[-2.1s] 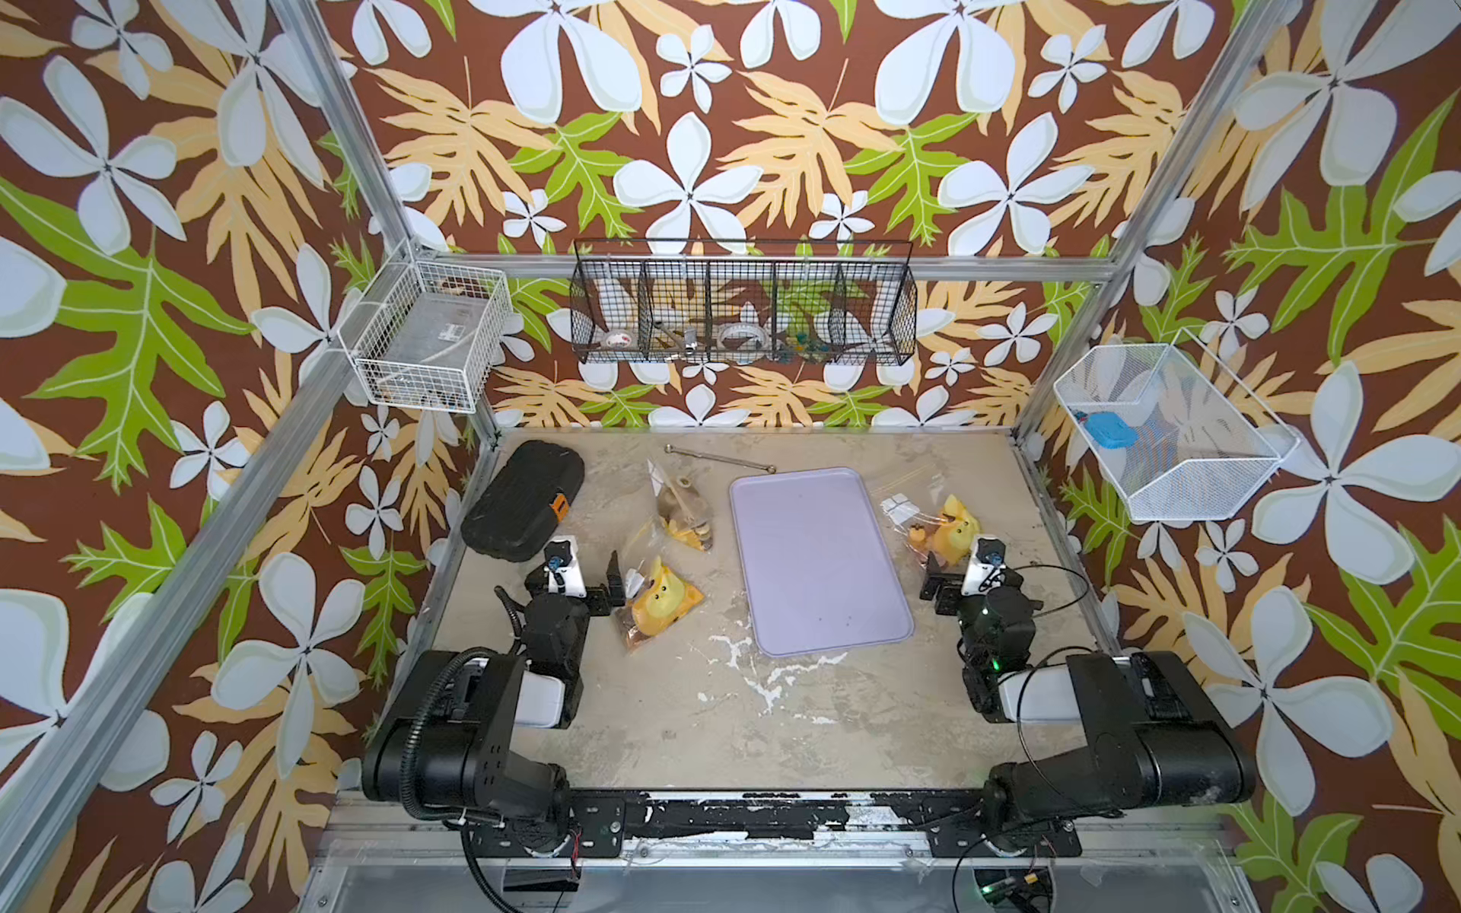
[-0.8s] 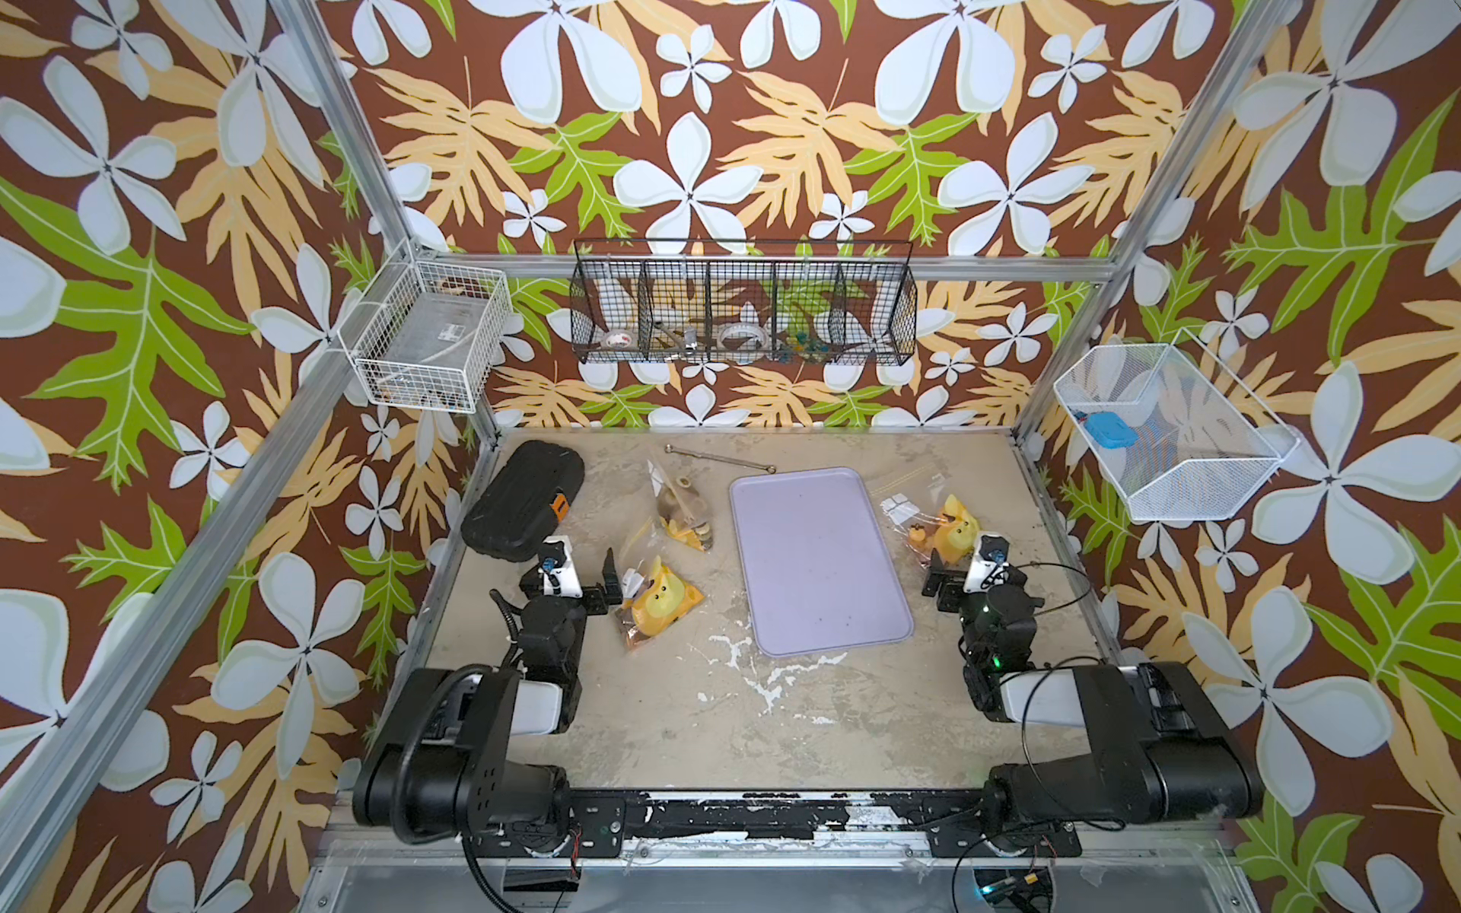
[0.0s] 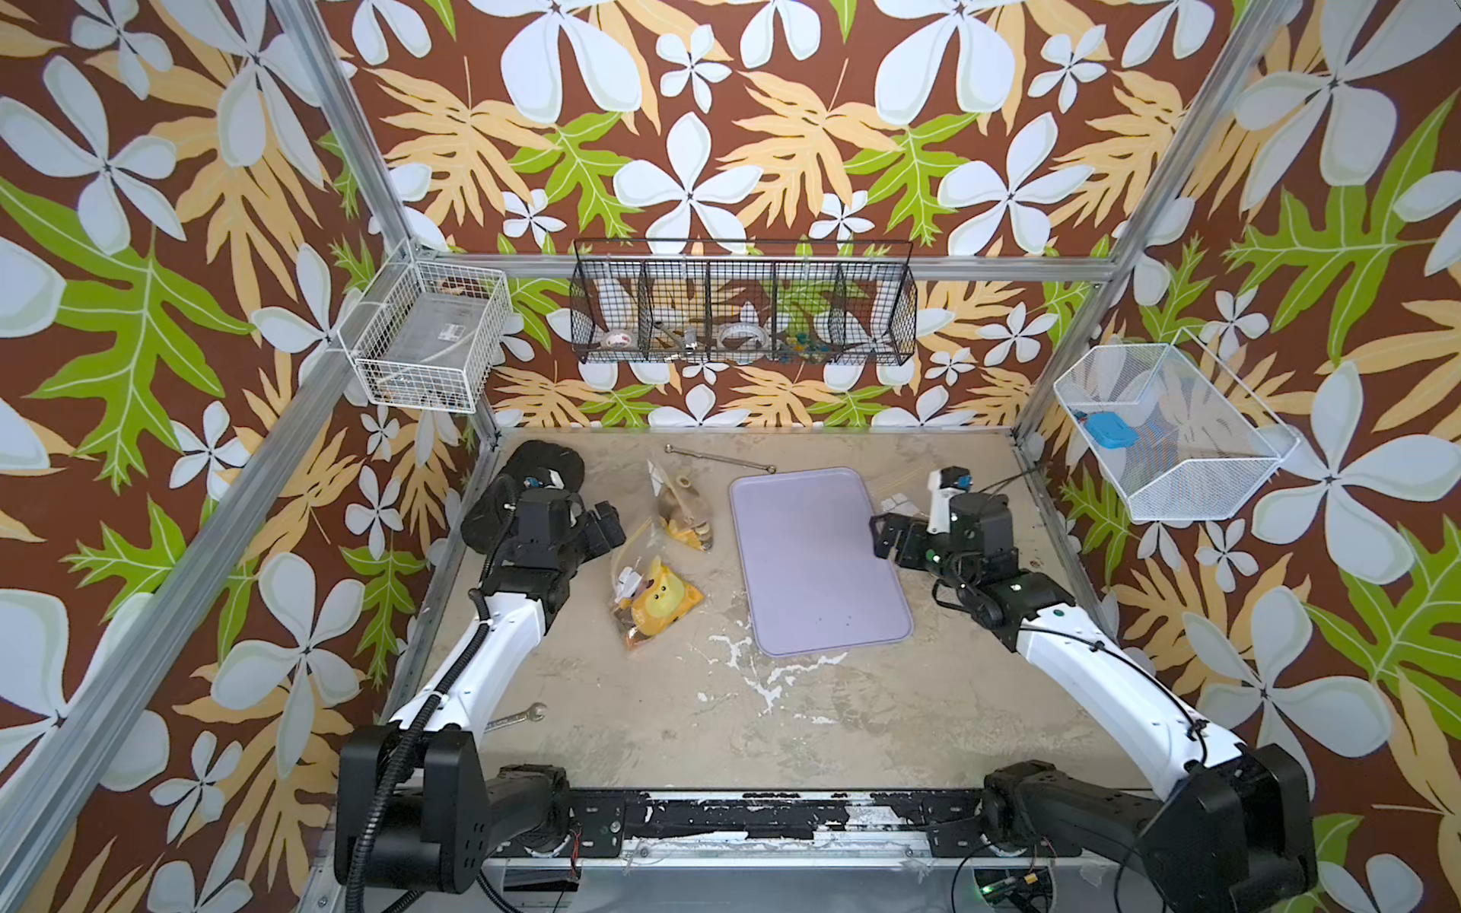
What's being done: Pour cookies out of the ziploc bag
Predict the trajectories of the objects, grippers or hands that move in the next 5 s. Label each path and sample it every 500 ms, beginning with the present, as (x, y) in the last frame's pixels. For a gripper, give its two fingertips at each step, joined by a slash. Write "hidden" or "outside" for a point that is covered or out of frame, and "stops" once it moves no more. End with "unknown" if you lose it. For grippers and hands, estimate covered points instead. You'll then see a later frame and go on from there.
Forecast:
clear ziploc bag of cookies with yellow print: (655, 589) (655, 589) (655, 589) (655, 591) (649, 593) (633, 593) (629, 602) (672, 645) (686, 653) stops
robot's left gripper: (568, 535)/(615, 514) (604, 552)/(633, 541) (621, 551)/(633, 546) (631, 551)/(632, 550) (633, 571)/(635, 571) (629, 551)/(631, 550) (673, 582)/(674, 581) (719, 632)/(727, 632) (717, 621)/(746, 624) (732, 641)/(753, 647) (729, 649)/(750, 656)
robot's right gripper: (870, 521)/(922, 530) (846, 592)/(895, 588) (852, 607)/(903, 601) (853, 611)/(904, 604) (851, 614)/(900, 607) (843, 619)/(892, 612) (839, 630)/(888, 622) (832, 633)/(878, 625) (834, 653)/(877, 649) (828, 661)/(863, 656) (828, 663)/(864, 658)

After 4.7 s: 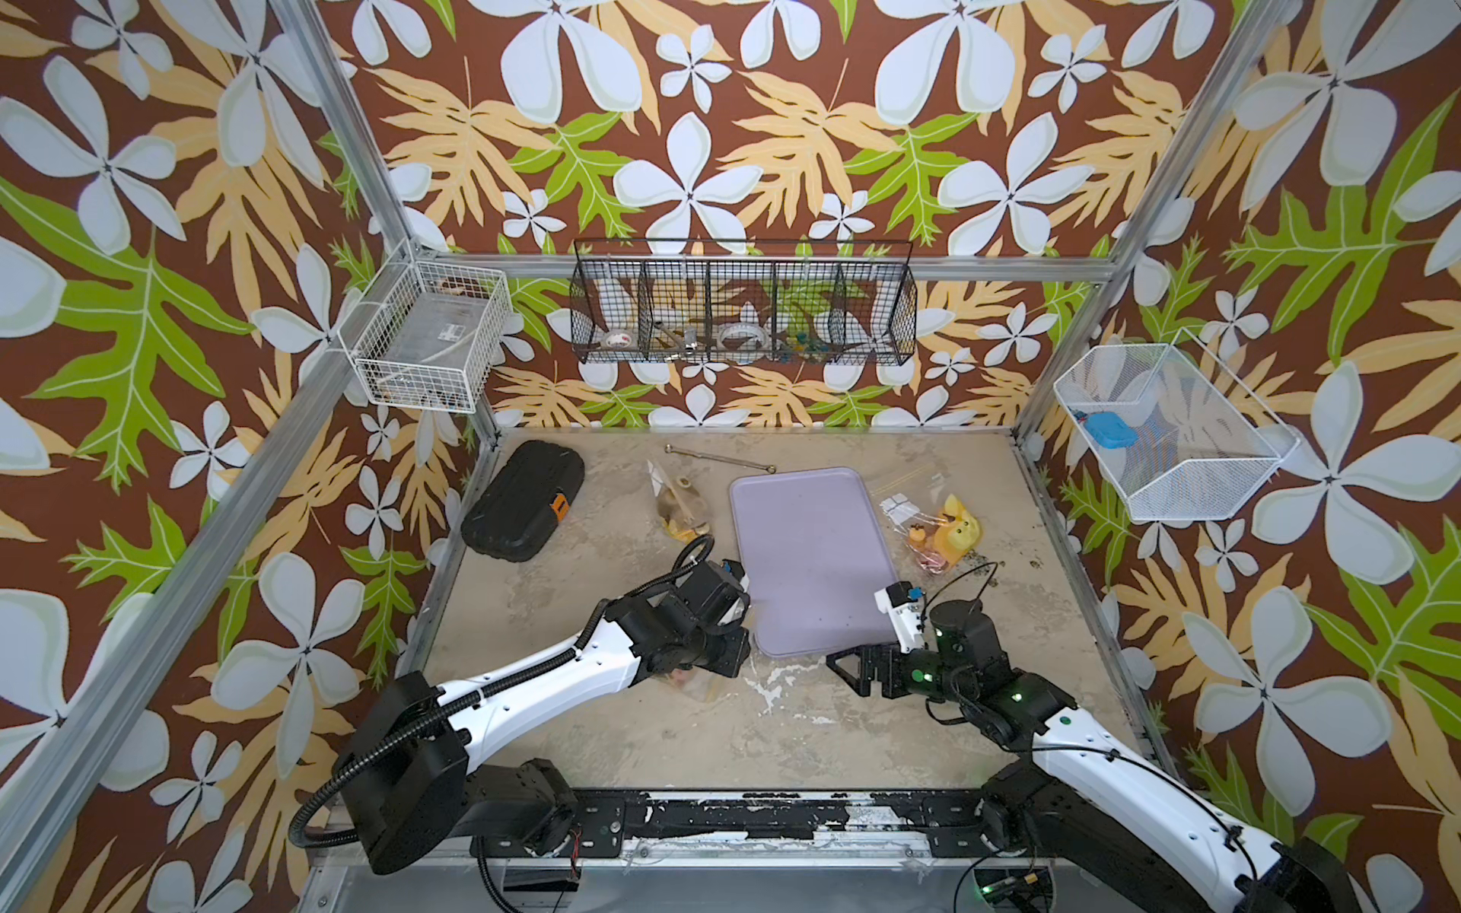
robot's right gripper: (828, 661)/(863, 656) (828, 663)/(864, 659) (826, 662)/(850, 660) (778, 667)/(796, 664) (759, 659)/(775, 660) (754, 659)/(769, 661) (749, 656)/(764, 658) (740, 655)/(752, 657) stops

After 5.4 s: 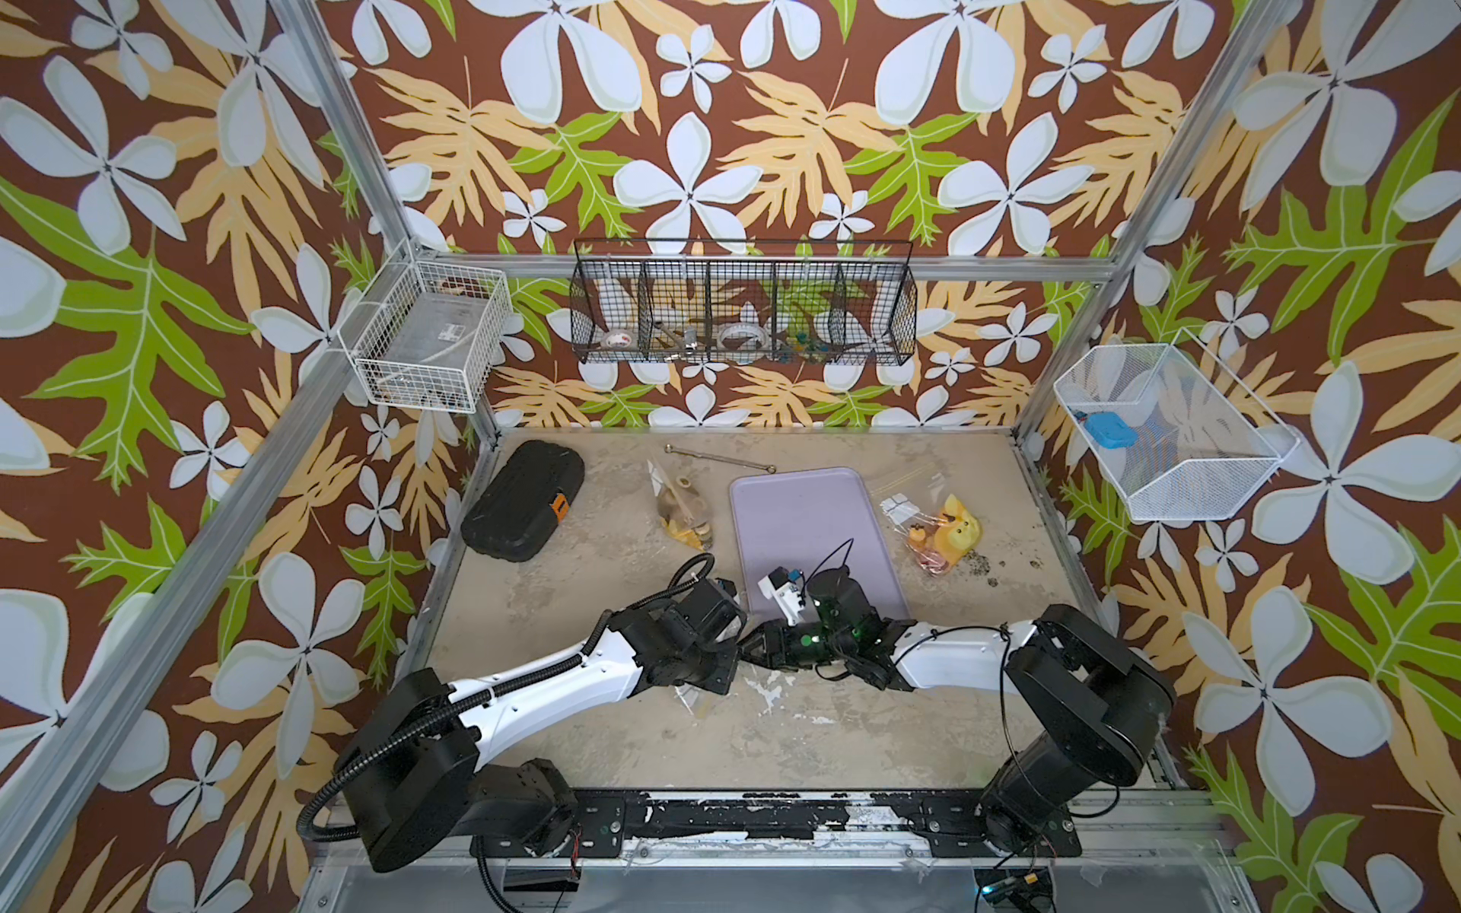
robot's left gripper: (724, 669)/(725, 669) (723, 669)/(724, 669) (722, 669)/(724, 669) (720, 668)/(721, 669) (718, 667)/(719, 668) (713, 663)/(715, 664) (715, 646)/(716, 646) (717, 617)/(718, 618) (708, 607)/(709, 608) (697, 601)/(698, 601) (699, 592)/(701, 593)
robot's right gripper: (731, 653)/(742, 655) (732, 663)/(743, 665) (725, 660)/(734, 662) (725, 661)/(726, 661) (723, 660)/(724, 660) (730, 665)/(731, 665) (753, 659)/(755, 659) (768, 639)/(783, 637) (747, 627)/(793, 619) (773, 619)/(811, 593) (733, 644)/(753, 611)

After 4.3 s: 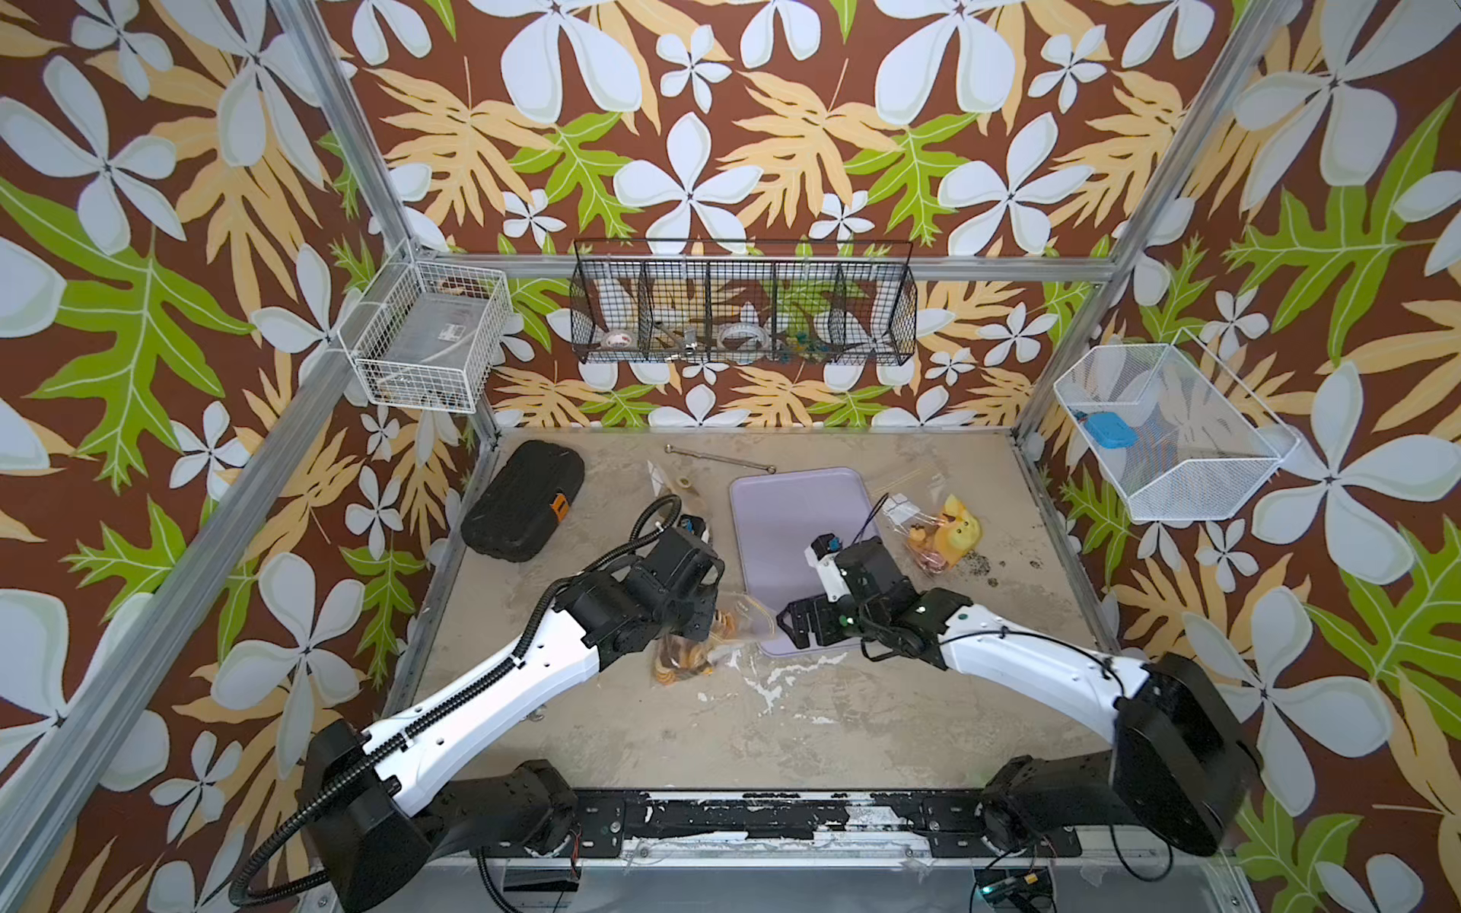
clear ziploc bag of cookies with yellow print: (705, 637) (701, 637) (697, 637) (693, 637) (689, 637) (689, 637) (690, 637) (682, 632) (678, 622) (711, 604) (709, 584)
robot's left gripper: (696, 602)/(697, 603) (699, 597)/(701, 597) (702, 588)/(703, 588) (679, 584)/(710, 589) (622, 594)/(677, 592) (603, 602)/(650, 584) (612, 602)/(657, 584) (614, 602)/(659, 585) (602, 585)/(649, 568) (607, 585)/(652, 569) (610, 597)/(654, 580)
robot's right gripper: (778, 620)/(824, 607) (746, 641)/(766, 607) (709, 654)/(726, 627) (705, 657)/(716, 643) (695, 638)/(700, 633) (683, 625)/(685, 624) (703, 653)/(718, 641) (698, 646)/(699, 645) (665, 609)/(665, 608) (728, 570)/(729, 570) (711, 548)/(712, 548)

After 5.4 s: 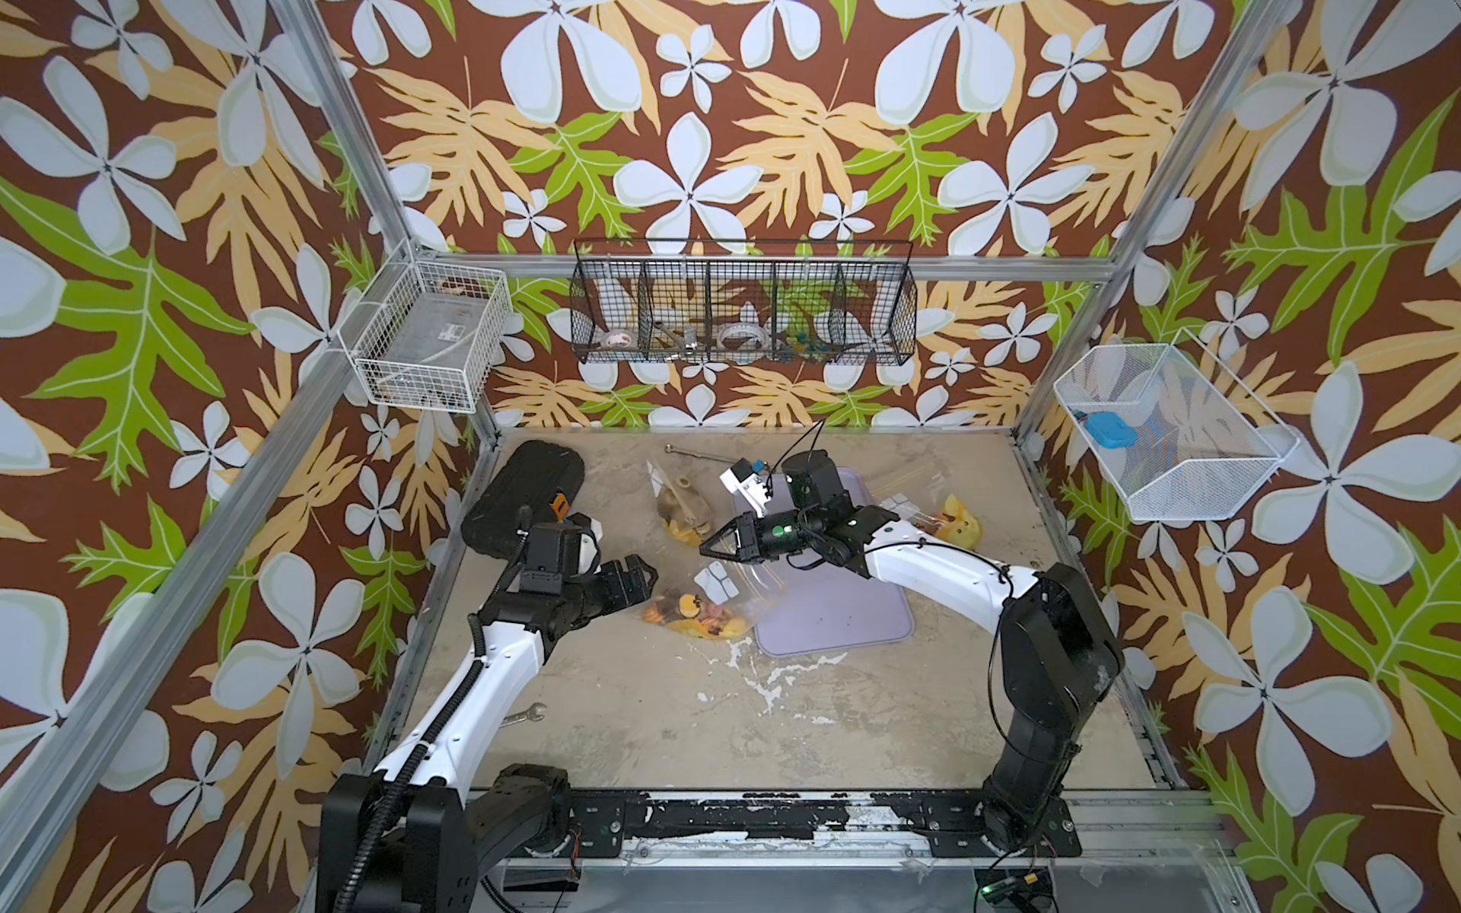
clear ziploc bag of cookies with yellow print: (701, 603) (718, 608) (724, 604) (721, 591) (723, 598) (728, 598) (742, 596) (754, 597) stops
robot's left gripper: (613, 593)/(656, 575) (625, 600)/(664, 580) (643, 603)/(676, 574) (651, 591)/(680, 562) (666, 611)/(695, 581) (683, 622)/(708, 592) (707, 603)/(728, 575) (721, 596)/(743, 570) (725, 599)/(753, 573) (724, 593)/(756, 570) (694, 610)/(719, 601)
robot's right gripper: (701, 550)/(703, 550) (737, 565)/(738, 565) (733, 560)/(734, 560) (727, 554)/(729, 554) (739, 567)/(740, 567) (745, 563)/(746, 563) (760, 565)/(761, 565) (764, 568)/(774, 569) (785, 568)/(796, 570) stops

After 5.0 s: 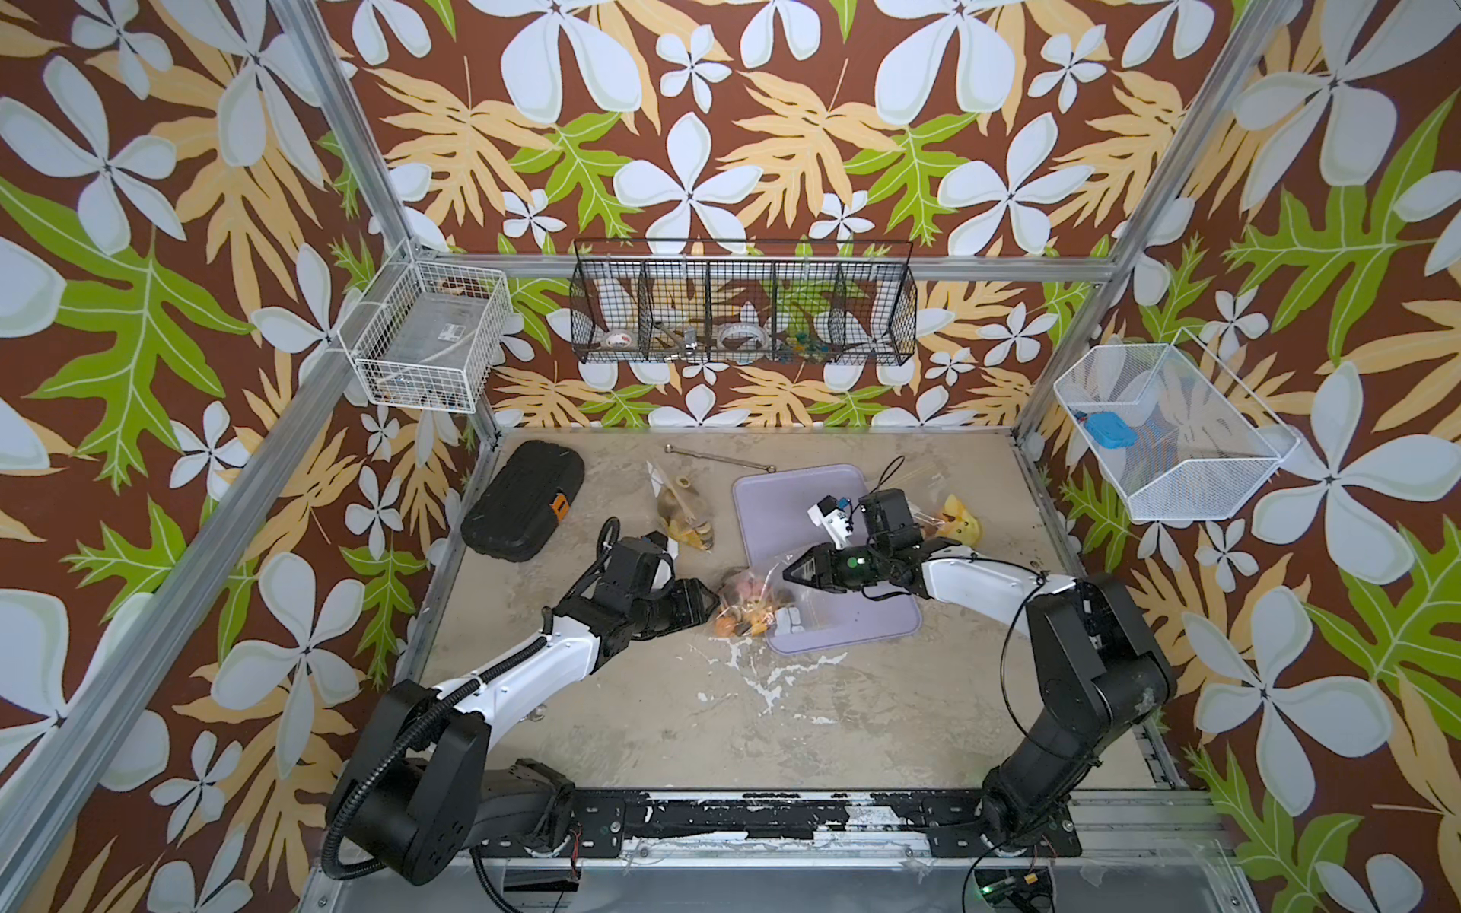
clear ziploc bag of cookies with yellow print: (753, 603) (752, 603) (751, 603) (751, 603) (751, 600) (745, 571) (740, 543) (741, 535) (749, 525) (762, 519) (767, 522)
robot's left gripper: (694, 610)/(719, 601) (699, 627)/(719, 622) (703, 637)/(722, 633) (713, 634)/(720, 632) (718, 628)/(720, 627) (726, 592)/(728, 592) (723, 523)/(724, 523) (734, 509)/(735, 508) (743, 497)/(744, 497) (764, 491)/(765, 490) (769, 491)/(770, 491)
robot's right gripper: (783, 575)/(793, 577) (782, 572)/(792, 574) (781, 569)/(791, 572) (782, 570)/(791, 573) (781, 570)/(792, 574) (777, 553)/(784, 555) (767, 498)/(774, 501) (775, 503)/(781, 507) (817, 507)/(846, 518) (825, 519)/(866, 531) (800, 523)/(840, 525)

